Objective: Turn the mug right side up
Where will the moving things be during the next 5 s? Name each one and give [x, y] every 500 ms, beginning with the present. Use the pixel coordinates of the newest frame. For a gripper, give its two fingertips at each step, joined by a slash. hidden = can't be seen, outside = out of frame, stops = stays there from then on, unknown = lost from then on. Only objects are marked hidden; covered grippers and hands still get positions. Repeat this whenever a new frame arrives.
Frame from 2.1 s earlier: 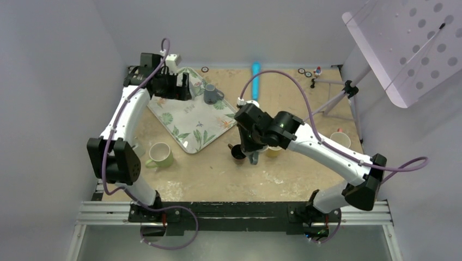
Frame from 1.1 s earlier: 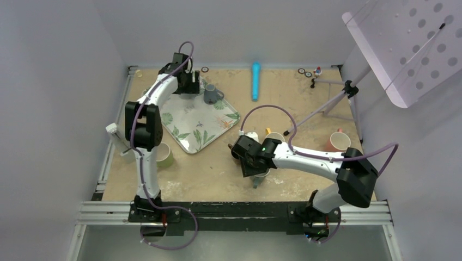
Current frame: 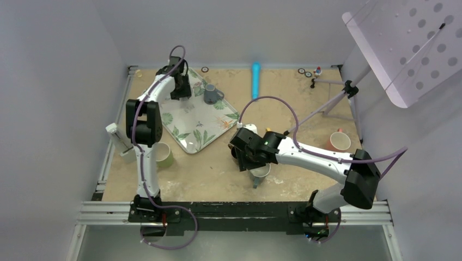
light blue footed mug: hidden hidden [193, 77] [205, 76] [206, 79] [218, 92] hidden hidden hidden [208, 174] [208, 174]
robot's left gripper: [180, 99]/[188, 98] [185, 97]/[186, 97] [190, 88]/[191, 87] [199, 92]/[200, 92] [205, 101]/[206, 101] [184, 100]/[197, 102] [169, 95]/[186, 98] [170, 98]/[187, 103] [172, 94]/[189, 100] [203, 70]/[212, 88] [225, 81]/[223, 99]
robot's right gripper: [242, 167]/[252, 165] [241, 163]/[253, 160] [222, 129]/[239, 126] [208, 93]/[219, 91] [205, 81]/[205, 80] [213, 95]/[215, 95] [200, 176]/[200, 174] [206, 184]/[206, 182] [197, 182]/[201, 169] [236, 136]/[249, 128] [247, 142]/[261, 136]

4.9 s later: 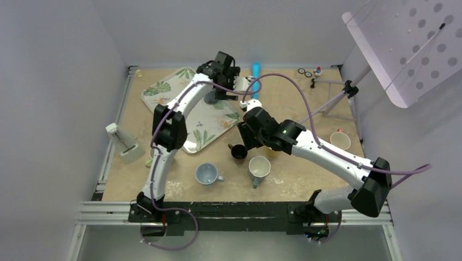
small dark gray mug: [212, 94] [212, 94] [203, 104] [201, 105] [198, 105] [197, 100] [210, 108] [231, 109] hidden [290, 161] [289, 163]
robot's left gripper: [226, 78]/[225, 96] [221, 88]/[219, 99] [210, 105]/[210, 113] [207, 102]/[206, 108] [205, 100]/[205, 101] [202, 87]/[202, 88] [212, 95]/[212, 95] [206, 88]/[217, 93] [189, 98]/[205, 106] [180, 103]/[197, 113] [177, 108]/[194, 119]
robot's right gripper: [247, 141]/[260, 135] [248, 144]/[261, 138] [248, 143]/[261, 137] [247, 143]/[261, 137] [245, 138]/[259, 132] [214, 118]/[228, 112] [209, 109]/[214, 107] [216, 107]/[218, 107] [267, 130]/[270, 130] [284, 165]/[286, 166] [278, 162]/[284, 164]

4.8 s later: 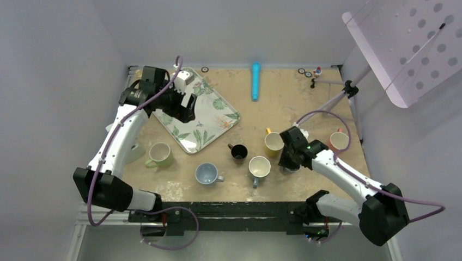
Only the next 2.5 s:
robot's left gripper: [178, 107]/[195, 117] [177, 109]/[194, 119] [163, 115]/[184, 125] [143, 136]/[166, 138] [148, 132]/[170, 132] [149, 133]/[171, 132]
robot's right gripper: [280, 164]/[283, 165] [274, 147]/[289, 151] [286, 103]/[309, 107] [304, 119]/[326, 125] stops

